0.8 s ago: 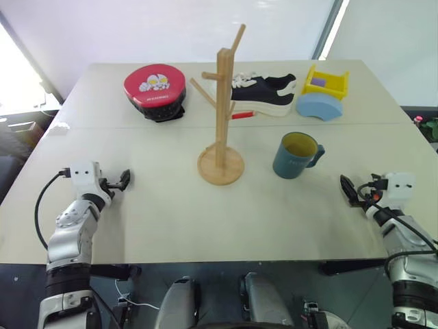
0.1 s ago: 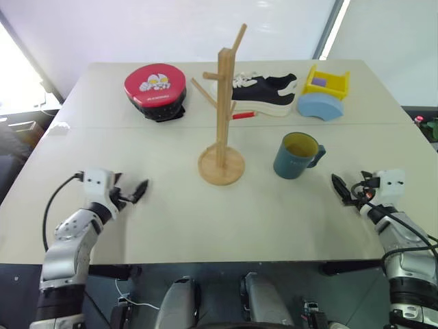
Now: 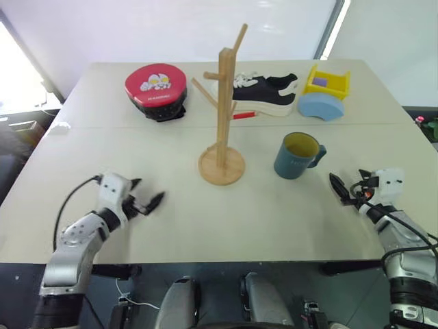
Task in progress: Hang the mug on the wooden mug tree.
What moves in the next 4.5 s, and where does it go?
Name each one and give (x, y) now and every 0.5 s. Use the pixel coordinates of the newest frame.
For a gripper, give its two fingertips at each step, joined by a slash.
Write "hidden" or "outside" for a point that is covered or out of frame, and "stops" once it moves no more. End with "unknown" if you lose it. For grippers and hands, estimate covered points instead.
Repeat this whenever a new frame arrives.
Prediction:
teal mug with yellow interior: (297, 156) (297, 156) (297, 156) (292, 162) (270, 172) (253, 146) (246, 141) (242, 141) stops
left gripper: (165, 192)/(142, 179) (200, 203)/(181, 181) (222, 210)/(205, 183) (222, 211)/(206, 183) (215, 203)/(200, 175) (205, 179)/(188, 151) (199, 172)/(181, 145) (195, 167)/(175, 143) (193, 164)/(172, 140) (183, 161)/(160, 143)
right gripper: (330, 173)/(359, 169) (319, 166)/(347, 159) (312, 161)/(335, 152) (307, 162)/(318, 154) (284, 156)/(288, 151) (267, 124)/(271, 119) (256, 117)/(260, 112) (249, 120)/(252, 109) (256, 116)/(268, 98) (291, 126)/(310, 110)

